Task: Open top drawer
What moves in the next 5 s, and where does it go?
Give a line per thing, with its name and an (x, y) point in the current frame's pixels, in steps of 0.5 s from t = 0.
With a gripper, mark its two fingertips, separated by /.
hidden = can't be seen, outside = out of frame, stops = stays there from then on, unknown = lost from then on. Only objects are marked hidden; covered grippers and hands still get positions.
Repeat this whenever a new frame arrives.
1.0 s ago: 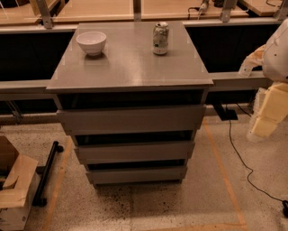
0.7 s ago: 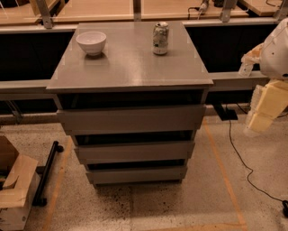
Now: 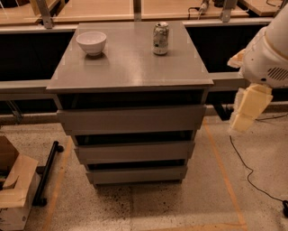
grey top drawer: (132, 115) (132, 115) (132, 115) (132, 115) (132, 115) (132, 115) (132, 115) (132, 115) (132, 117) (131, 126) (132, 129)
robot gripper: (234, 131)/(229, 63) (209, 132)/(207, 71) (196, 132)/(196, 77) (189, 134)/(191, 83) (185, 141)/(188, 92) (180, 138)/(185, 94) (175, 136)/(182, 96) (170, 136)/(179, 99) (167, 141)/(177, 104) (172, 155)/(180, 116) (174, 165)/(183, 124)

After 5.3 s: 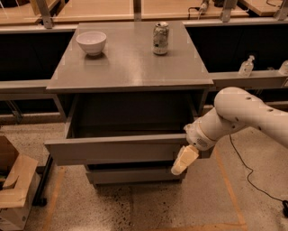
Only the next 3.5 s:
grey top drawer: (132, 131) (132, 131) (132, 133) (132, 135) (132, 137) (132, 138) (132, 141) (132, 144)
robot gripper: (175, 172)/(184, 129) (175, 170)/(184, 131) (175, 163)/(182, 137) (175, 162)/(180, 141) (175, 162)/(178, 145) (174, 168)/(177, 148) (175, 187)/(182, 155) (177, 191)/(185, 159)

